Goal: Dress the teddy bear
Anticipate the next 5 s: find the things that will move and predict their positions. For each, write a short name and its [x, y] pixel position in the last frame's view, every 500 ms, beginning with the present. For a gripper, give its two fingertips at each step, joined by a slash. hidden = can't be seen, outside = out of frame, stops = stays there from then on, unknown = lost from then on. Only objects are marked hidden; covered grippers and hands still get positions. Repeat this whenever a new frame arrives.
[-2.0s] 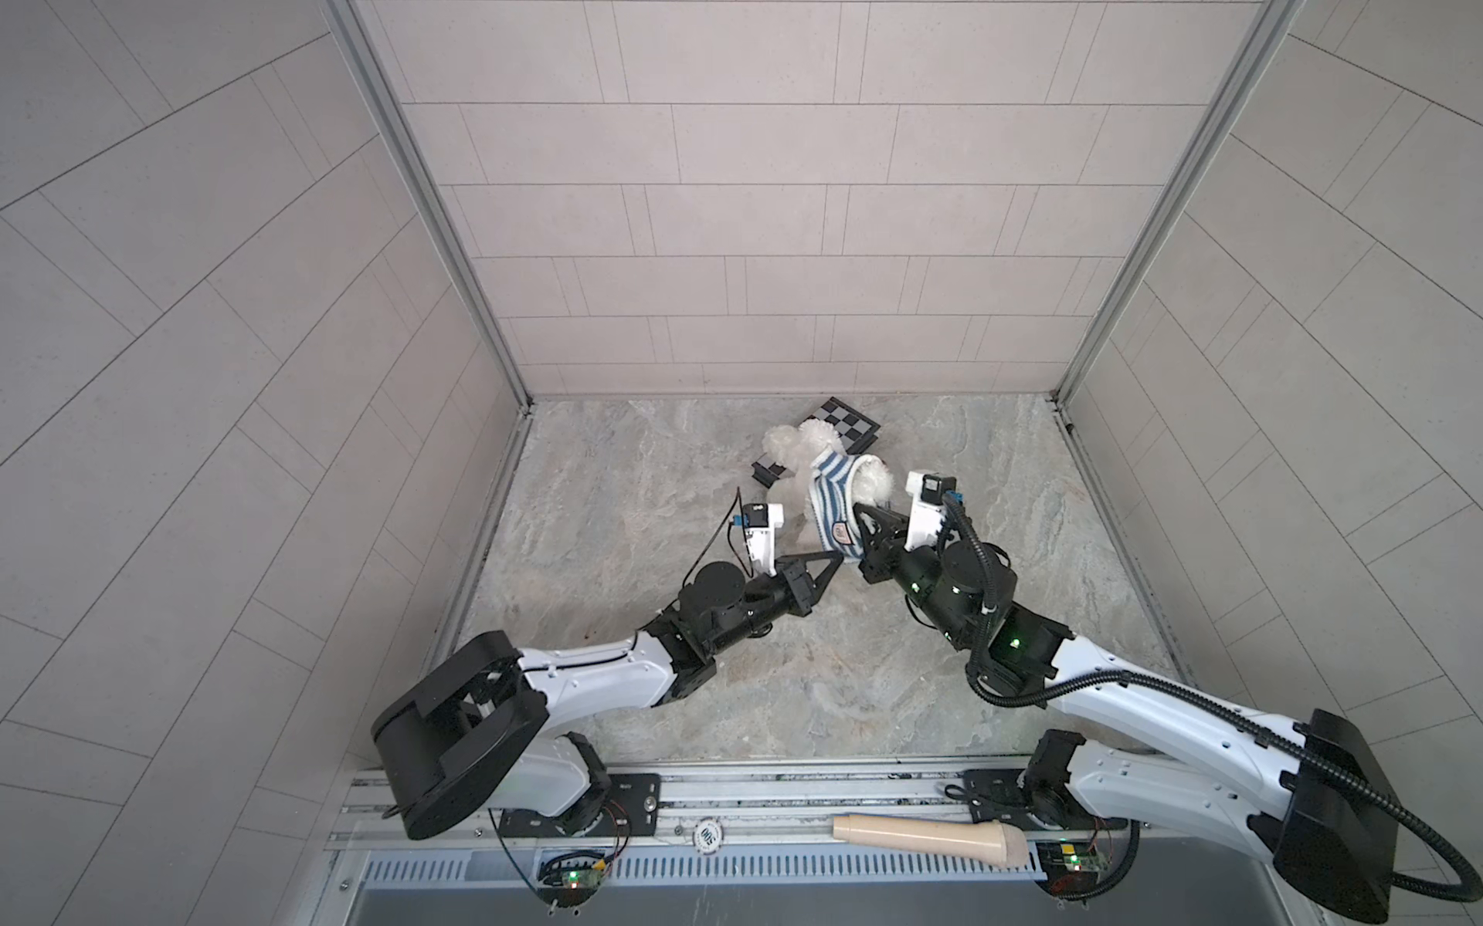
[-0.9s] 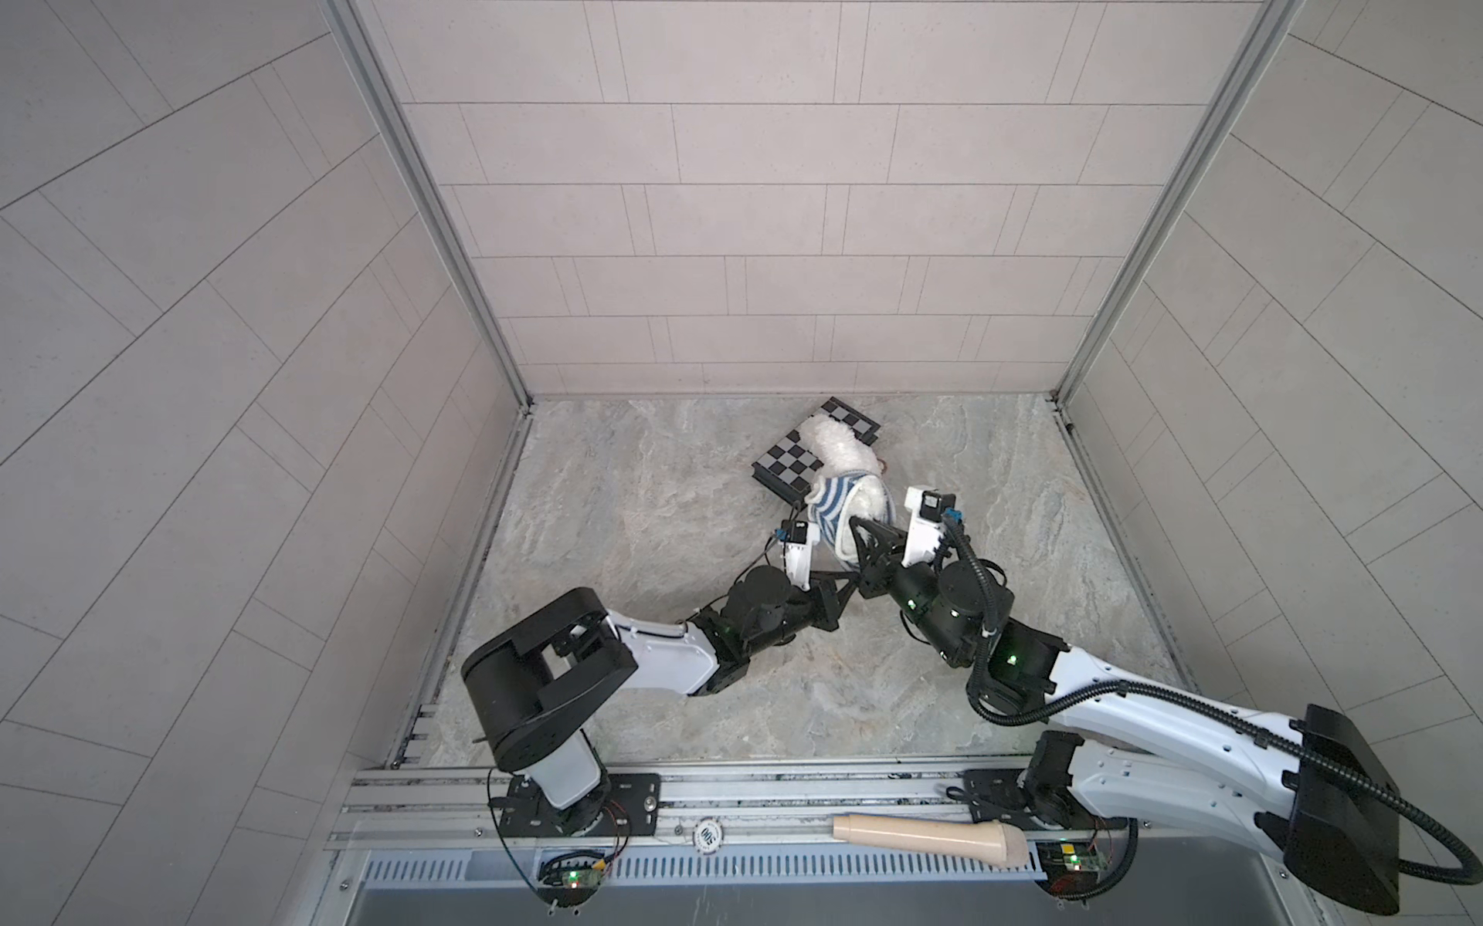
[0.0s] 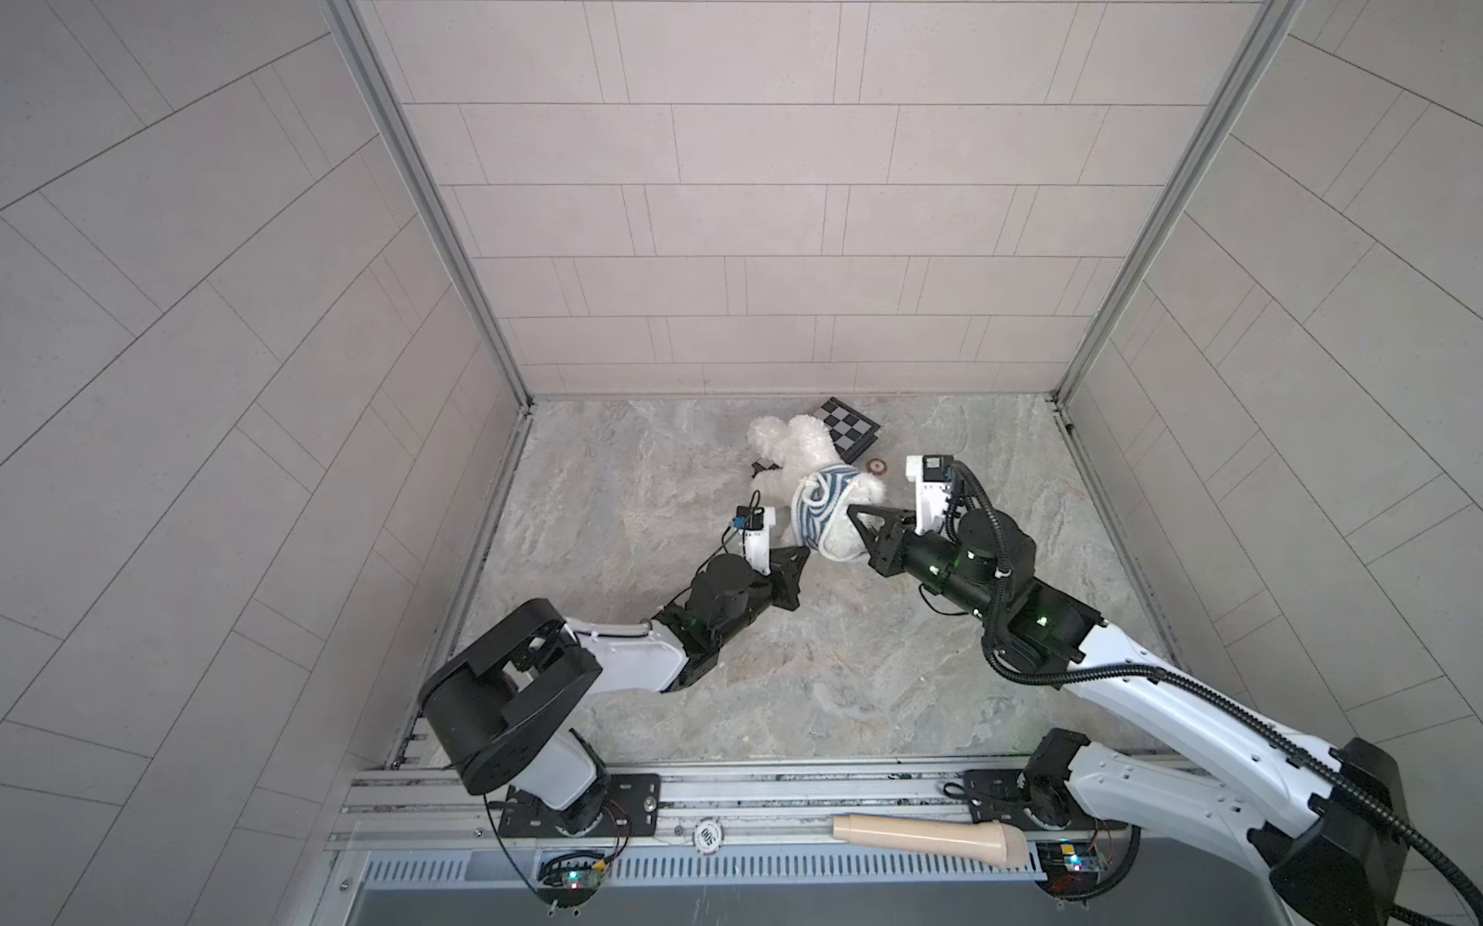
white teddy bear: [816, 484] [802, 512] [790, 524] [779, 537] [776, 537] [765, 556] [762, 571] [763, 581] [766, 554] [765, 486] [806, 482]
blue and white striped sweater: [825, 507] [825, 530] [813, 540] [802, 549] [796, 546] [776, 565] [768, 575] [765, 579] [769, 553] [776, 500] [809, 498]
left gripper: [806, 546]/[811, 551] [802, 588]/[806, 595] [784, 574]/[788, 581] [766, 561]/[771, 568] [765, 563]/[771, 571] [735, 548]/[738, 553] [723, 549]/[725, 554] [721, 551]/[723, 558] [718, 534]/[721, 541] [687, 514]/[695, 521] [737, 544]/[765, 552]
right gripper: [846, 509]/[850, 505] [843, 523]/[848, 516] [834, 533]/[839, 526] [825, 542]/[829, 535] [820, 543]/[827, 536] [813, 585]/[816, 574] [804, 611]/[806, 600] [798, 624]/[800, 612] [801, 579]/[804, 569] [806, 488]/[810, 481] [828, 478]/[835, 474]

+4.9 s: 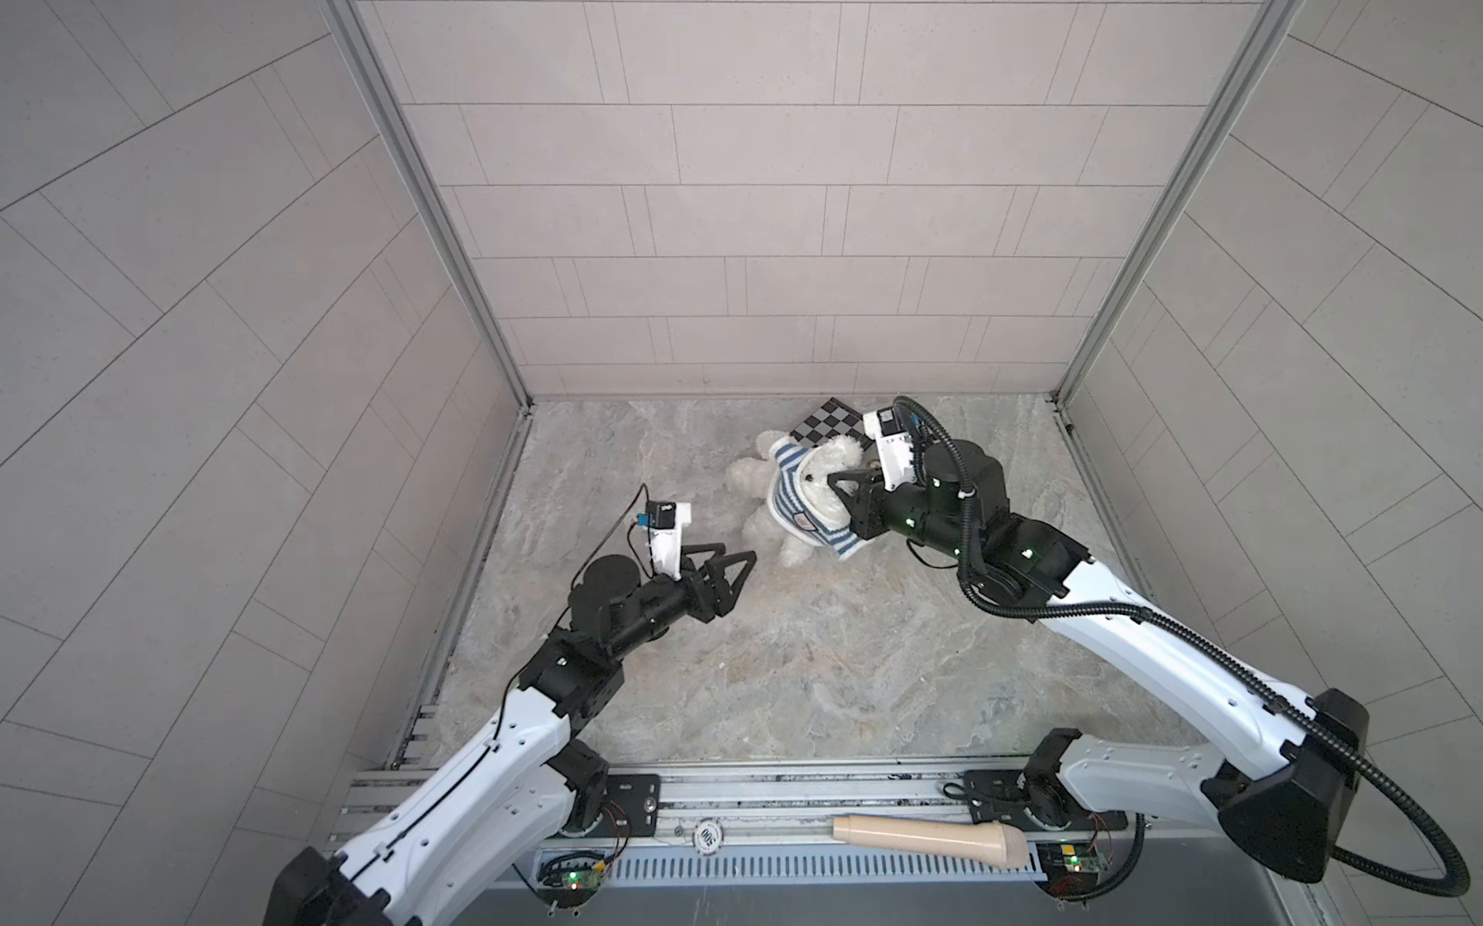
white teddy bear: [802, 484] [823, 475] [827, 470] [829, 470] [835, 467] [843, 463] [841, 461] [848, 470] [840, 472] stops
blue and white striped sweater: [806, 500] [820, 491] [825, 486] [827, 486] [830, 485] [834, 484] [832, 484] [839, 486] [833, 488] stops
left gripper: [723, 546]/[755, 556] [795, 532]/[802, 537] [818, 521]/[825, 528] [818, 517]/[825, 526] [819, 519]/[825, 526] [820, 523]/[825, 528] [804, 526]/[809, 530] [765, 526]/[769, 530] [787, 528]/[794, 534] [809, 530]/[818, 539] [808, 525]/[815, 532]
right gripper: [825, 479]/[832, 475] [841, 475]/[846, 470] [846, 472]/[850, 468] [846, 470]/[852, 466] [851, 469]/[855, 464] [855, 468]/[860, 463] [857, 475]/[862, 470] [860, 470]/[864, 465] [853, 473]/[858, 467] stops

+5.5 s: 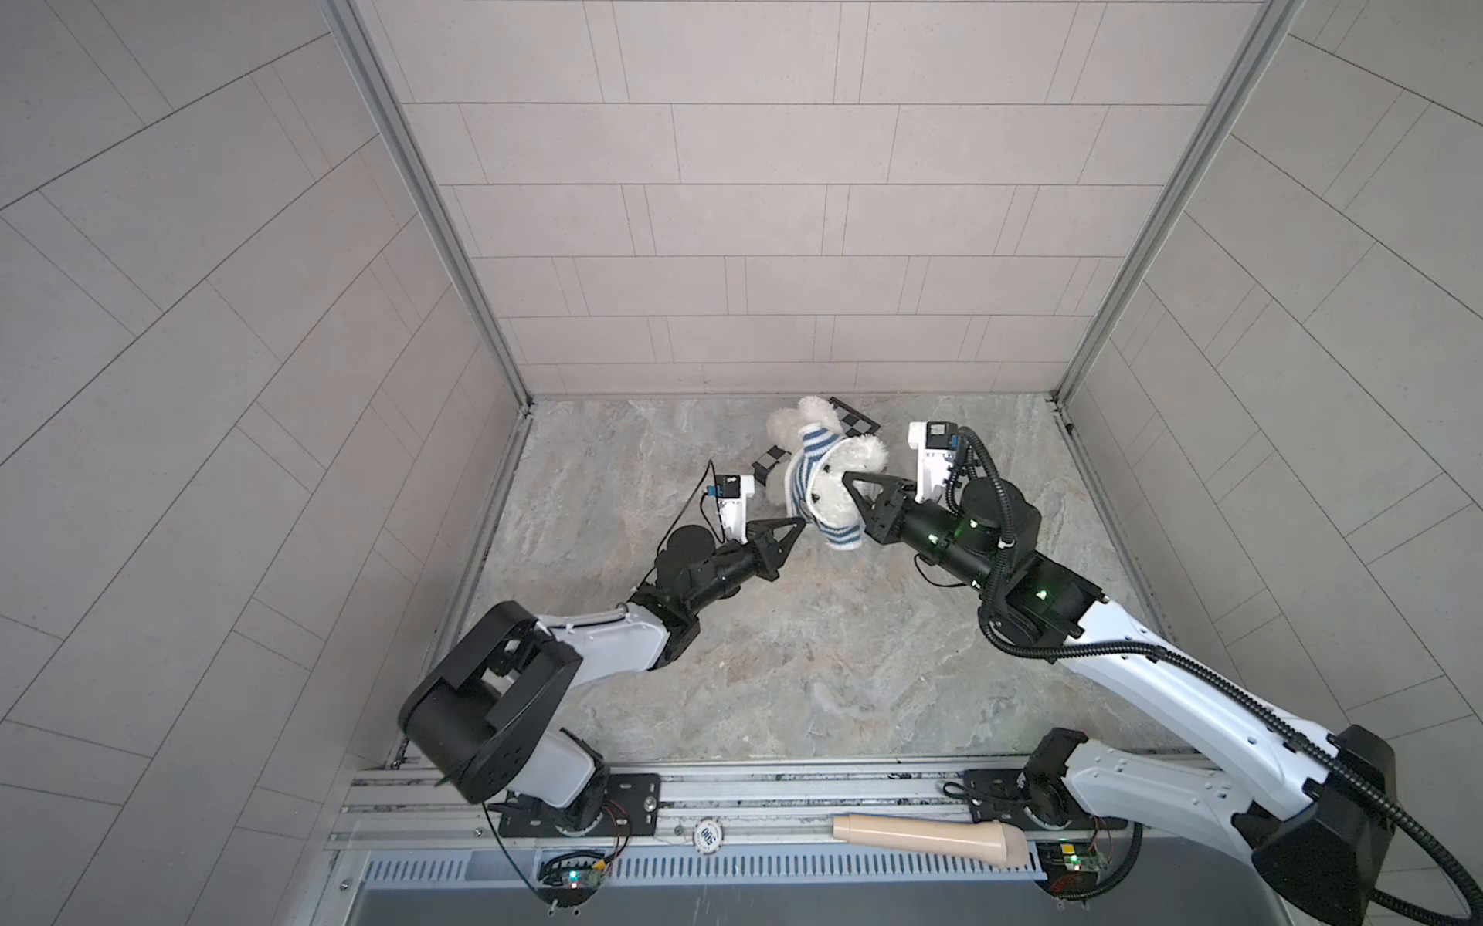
white teddy bear: [827, 463] [811, 462] [802, 454] [802, 475] [804, 495] [811, 523] [786, 558] [776, 558] [769, 562] [765, 569] [764, 600]
blue and white striped sweater: [818, 484] [804, 479] [793, 468] [779, 482] [783, 507] [793, 537] [767, 565] [762, 565] [755, 565] [755, 576] [762, 609]
left gripper: [802, 519]/[806, 523] [782, 511]/[787, 516] [765, 500]/[769, 505] [744, 505]/[748, 509] [755, 532]/[760, 539] [735, 565]/[762, 576] [746, 563]/[753, 569] [741, 560]/[748, 567] [731, 559]/[735, 565] [731, 569]/[736, 576] [738, 603]/[743, 610]
right gripper: [841, 477]/[846, 472] [833, 486]/[837, 479] [834, 482]/[837, 475] [843, 479]/[848, 472] [848, 495]/[853, 488] [841, 523]/[843, 519] [830, 560]/[832, 549] [832, 558]/[834, 544] [821, 586]/[826, 546] [805, 609]/[818, 535] [798, 630]/[812, 562]

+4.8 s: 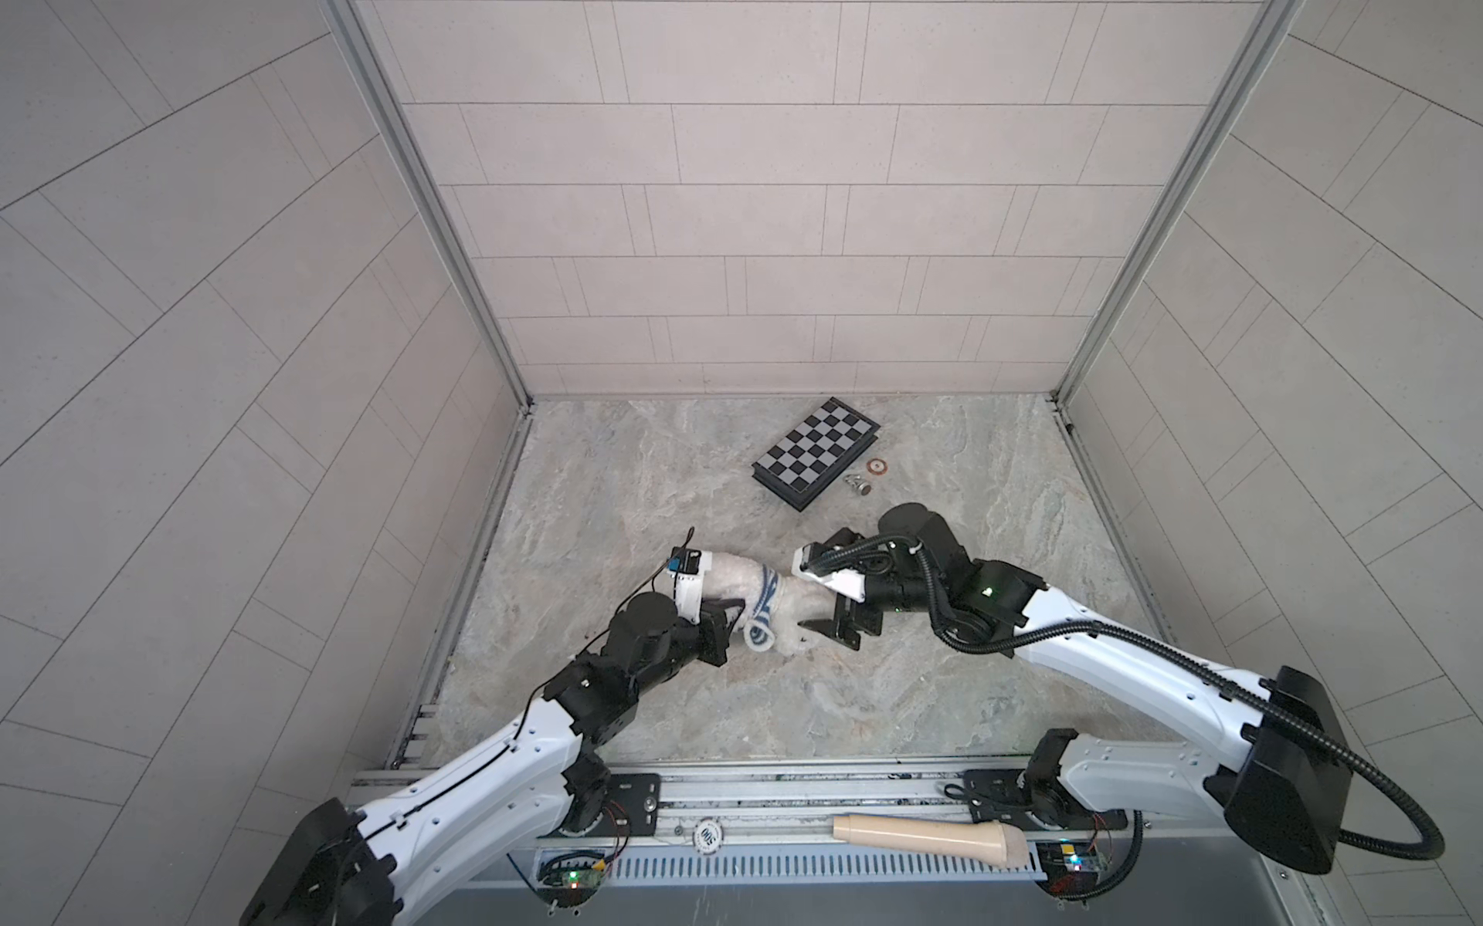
white teddy bear: [767, 597] [757, 604] [745, 604] [752, 591] [761, 563] [767, 567] [772, 569] [772, 567] [783, 563] stops
blue and white striped sweater: [762, 607] [760, 613] [756, 613] [762, 594] [759, 561] [755, 563] [751, 565] [751, 565] [763, 563] [774, 567] [777, 567]
left gripper: [739, 600]/[744, 607] [737, 609]/[741, 616] [733, 611]/[737, 618] [736, 603]/[741, 610] [737, 573]/[741, 581] [745, 570]/[750, 578] [753, 567]/[758, 576] [753, 566]/[758, 575] [757, 586]/[762, 593] [750, 597]/[755, 604] [744, 598]/[747, 605]
right gripper: [797, 623]/[813, 553] [799, 643]/[811, 579] [797, 627]/[805, 579] [806, 622]/[806, 578] [810, 601]/[810, 563] [807, 605]/[807, 567] [804, 609]/[804, 569] [808, 605]/[808, 564] [825, 590]/[826, 552] [832, 580]/[840, 541] [838, 572]/[853, 530]

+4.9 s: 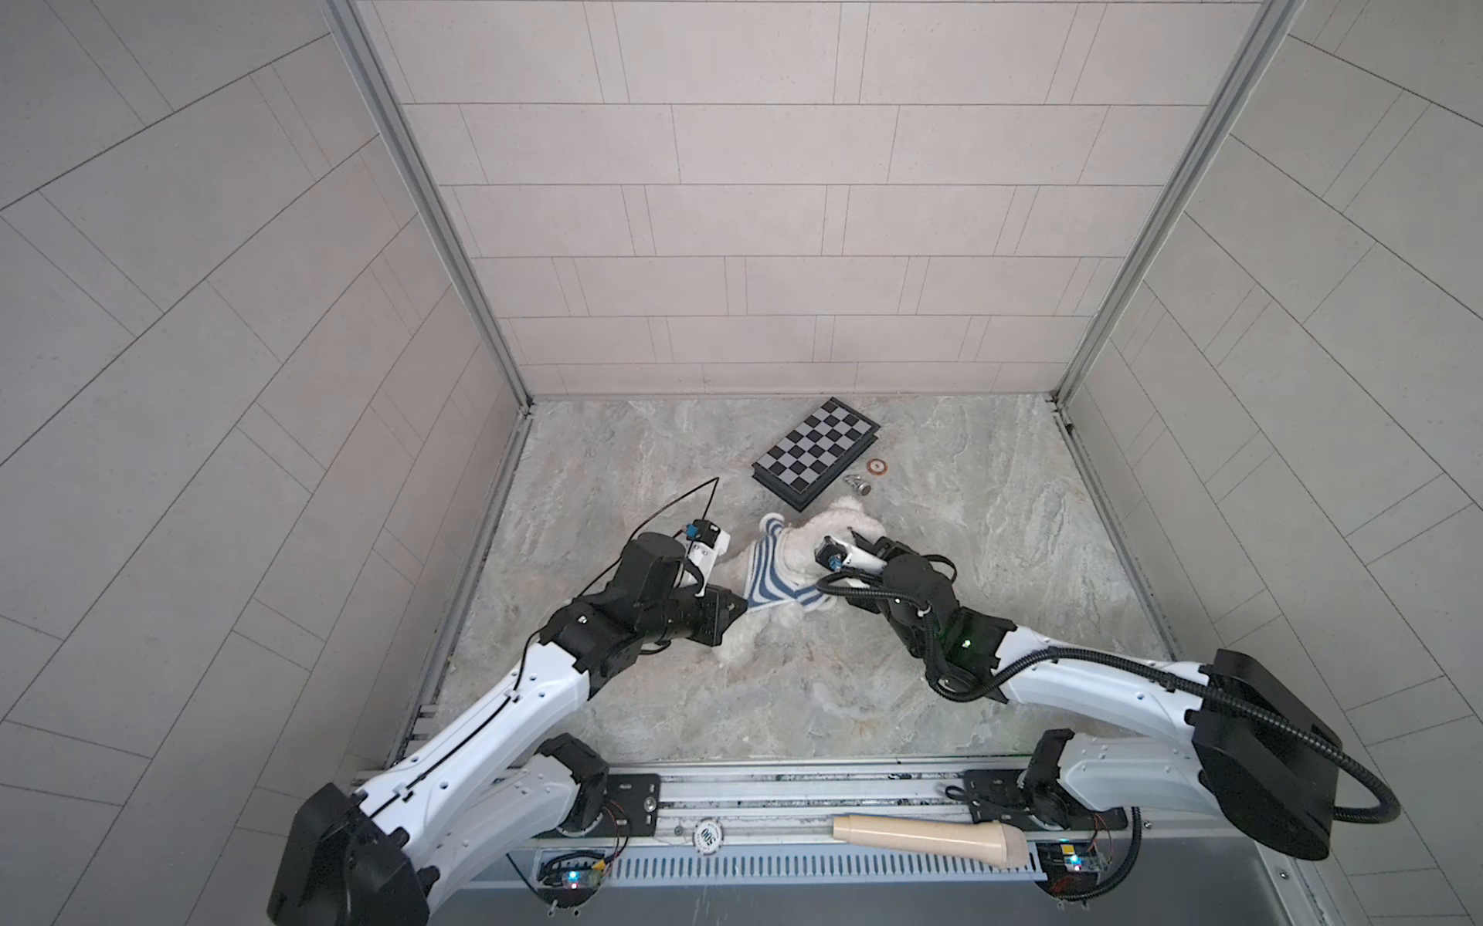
left gripper: [746, 600]/[748, 607] [739, 595]/[744, 602] [752, 555]/[755, 562] [737, 530]/[739, 537] [736, 525]/[739, 532] [744, 526]/[748, 532] [728, 574]/[730, 581] [744, 567]/[751, 583] [753, 565]/[760, 586] [758, 558]/[763, 569] [761, 568]/[766, 574]
right gripper: [837, 572]/[850, 530] [843, 574]/[860, 530] [842, 561]/[850, 530] [834, 581]/[839, 565] [824, 594]/[829, 585] [823, 586]/[825, 579] [827, 583]/[830, 576] [823, 583]/[827, 576] [825, 581]/[827, 574] [835, 579]/[837, 572] [851, 583]/[854, 576]

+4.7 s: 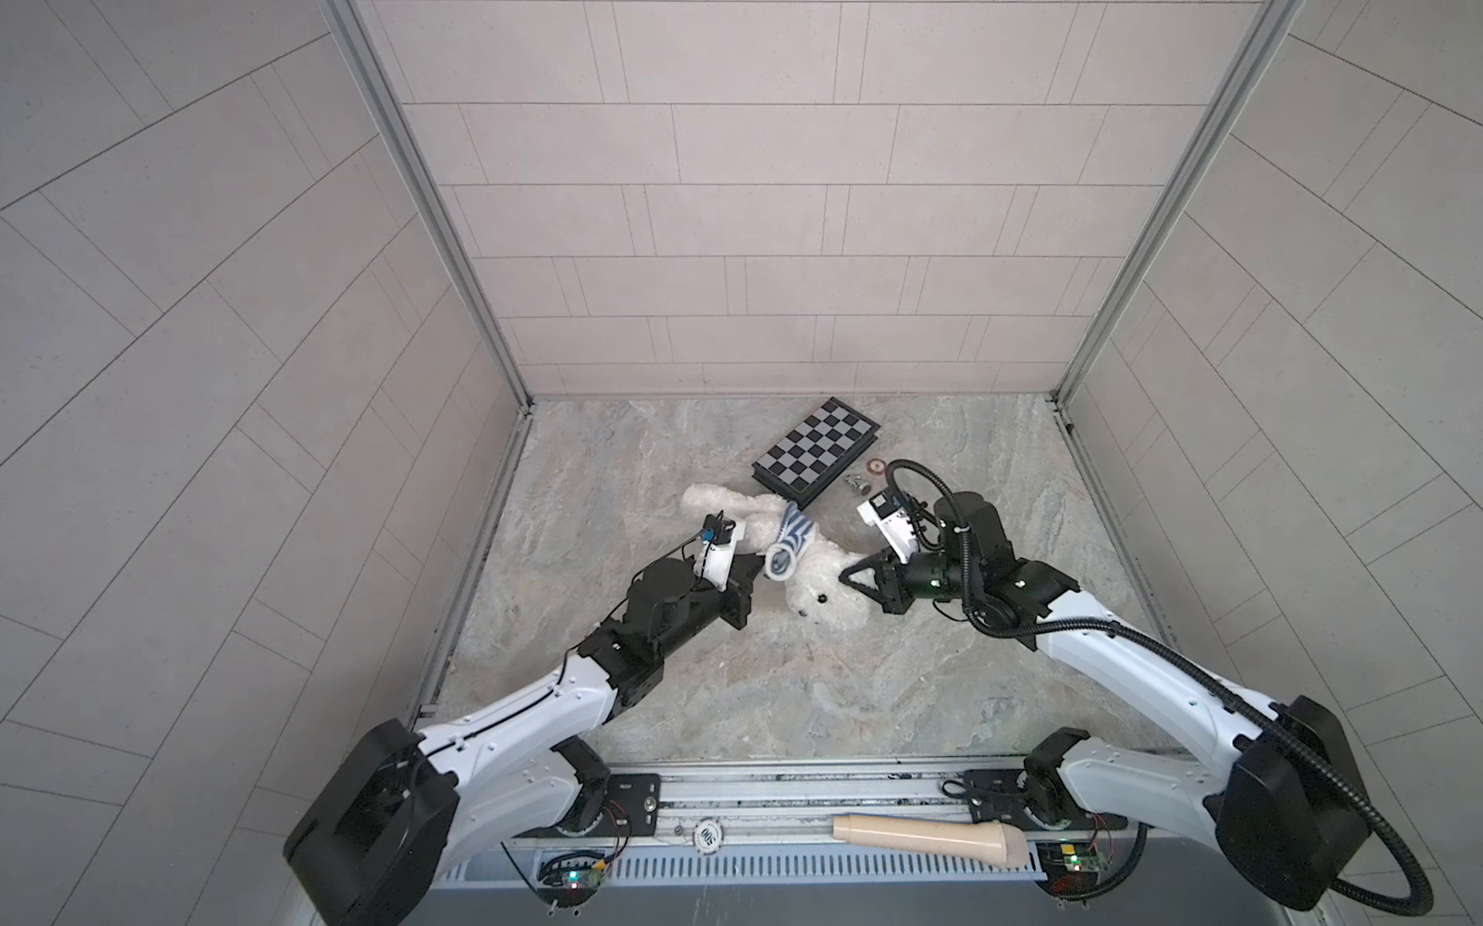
white teddy bear: [790, 556] [804, 567] [804, 572] [787, 568] [771, 565] [769, 574] [763, 568] [774, 583] [789, 590] stops
blue and white striped sweater: [788, 544] [797, 560] [795, 567] [782, 565] [770, 563] [774, 576] [768, 571] [779, 587] stops
left gripper: [760, 556]/[765, 563] [762, 576]/[767, 581] [774, 563]/[779, 567] [752, 555]/[757, 560] [733, 549]/[738, 554] [748, 557]/[752, 562] [735, 550]/[740, 555] [746, 578]/[757, 588] [742, 594]/[766, 610] [757, 602]/[772, 615] [772, 604]/[777, 612]
right gripper: [839, 579]/[841, 572] [860, 586]/[862, 579] [857, 597]/[862, 590] [848, 607]/[852, 596] [838, 617]/[842, 603] [822, 635]/[827, 621] [816, 641]/[821, 625] [827, 635]/[832, 619] [834, 622]/[839, 603] [837, 612]/[841, 592] [838, 610]/[842, 592]

